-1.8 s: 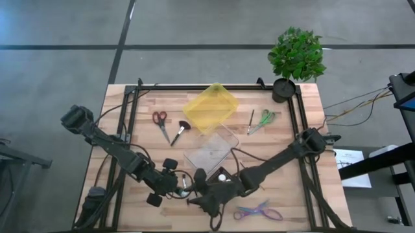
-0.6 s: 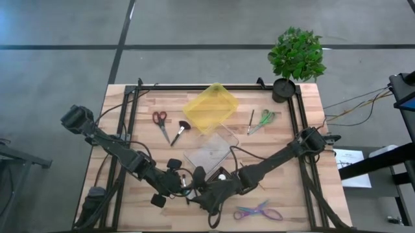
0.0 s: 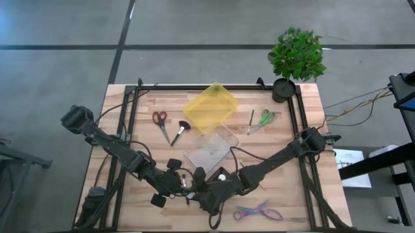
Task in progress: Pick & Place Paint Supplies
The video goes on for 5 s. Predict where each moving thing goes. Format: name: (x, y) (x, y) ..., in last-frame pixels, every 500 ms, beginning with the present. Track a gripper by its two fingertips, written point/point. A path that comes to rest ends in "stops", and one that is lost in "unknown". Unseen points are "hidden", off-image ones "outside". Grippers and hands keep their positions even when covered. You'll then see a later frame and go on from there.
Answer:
small paint bottle with white cap: (190, 194) (198, 192) (206, 191) (214, 190) (223, 190) (225, 187) (223, 187) (222, 189) (221, 191) stops
robot's left gripper: (182, 185)/(179, 192) (182, 183)/(178, 192) (175, 165)/(170, 183) (174, 143)/(175, 162) (175, 127)/(180, 148) (175, 128)/(180, 149) (170, 123)/(178, 143) stops
robot's right gripper: (188, 197)/(186, 192) (188, 198)/(186, 194) (193, 199)/(191, 194) (214, 193)/(213, 187) (225, 192)/(226, 186) (223, 193)/(224, 187) (220, 189)/(222, 184) (217, 193)/(220, 188) (216, 197)/(218, 192) stops

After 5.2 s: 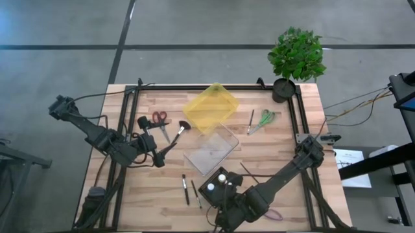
robot's left gripper: (169, 123)/(177, 142) (169, 123)/(177, 142) (169, 123)/(177, 142) (169, 123)/(177, 142) (169, 123)/(177, 142) (169, 123)/(177, 142) (169, 123)/(177, 142) (169, 123)/(177, 142) (164, 119)/(173, 138) (164, 125)/(170, 143) (154, 101)/(165, 114)
robot's right gripper: (217, 197)/(218, 192) (218, 197)/(219, 192) (218, 195)/(219, 190) (218, 195)/(219, 190) (217, 194)/(219, 189) (217, 195)/(218, 190) (217, 196)/(219, 188) (215, 195)/(217, 186) (239, 183)/(241, 172) (243, 181)/(245, 171) (244, 186)/(245, 174)

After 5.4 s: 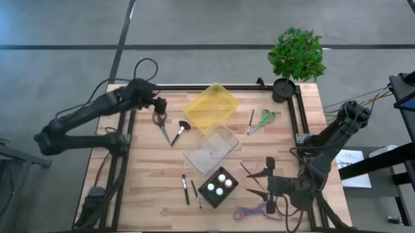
robot's left gripper: (155, 94)/(165, 100) (155, 107)/(162, 110) (151, 113)/(159, 116) (149, 115)/(156, 118) (148, 116)/(152, 118) (151, 116)/(155, 118) (152, 117)/(157, 118) (154, 117)/(158, 118) (154, 118)/(158, 119) (156, 118)/(157, 118) (158, 115)/(159, 115)

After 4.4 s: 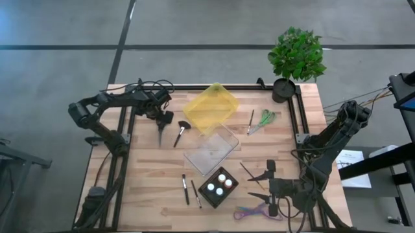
red and black scissors: (161, 126) (162, 125) (166, 121) (181, 117) (201, 113) (217, 109) stops
robot's left gripper: (156, 118)/(157, 118) (158, 116)/(158, 116) (162, 113)/(163, 113) (177, 95)/(177, 95) (204, 82)/(204, 83) (208, 85)/(209, 85) (201, 82)/(201, 82) (197, 126)/(196, 127) (184, 154)/(183, 155) (182, 162)/(182, 163) (179, 163)/(179, 164)
robot's right gripper: (248, 193)/(248, 181) (248, 193)/(248, 181) (248, 193)/(248, 181) (248, 193)/(247, 181) (248, 193)/(248, 181) (248, 192)/(248, 181) (248, 194)/(248, 182) (253, 191)/(253, 180) (264, 212)/(263, 202) (258, 218)/(255, 208) (252, 219)/(250, 209)

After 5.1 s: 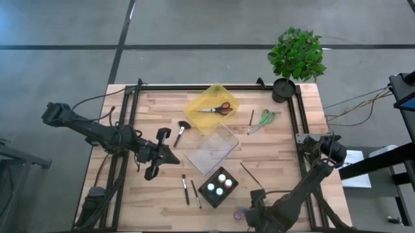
iridescent purple scissors: (258, 212) (258, 212) (257, 213) (257, 213) (257, 213) (256, 214) (240, 183) (223, 134) (216, 104) (213, 99) (214, 104)
robot's right gripper: (252, 219)/(251, 209) (252, 218)/(251, 208) (252, 217)/(251, 208) (252, 212)/(251, 208) (252, 213)/(251, 210) (249, 213)/(249, 210) (234, 182)/(233, 178) (220, 131)/(220, 127) (211, 101)/(210, 97) (208, 100)/(208, 97) (208, 104)/(208, 101)

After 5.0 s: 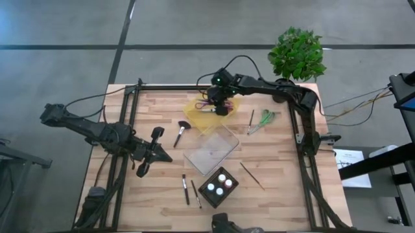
robot's right gripper: (208, 104)/(208, 101) (213, 104)/(213, 97) (242, 107)/(243, 98) (265, 122)/(266, 114) (261, 130)/(261, 123) (262, 130)/(262, 125) (262, 123)/(262, 121) (259, 121)/(259, 120) (258, 127)/(257, 121) (258, 133)/(256, 127) (257, 132)/(257, 129)

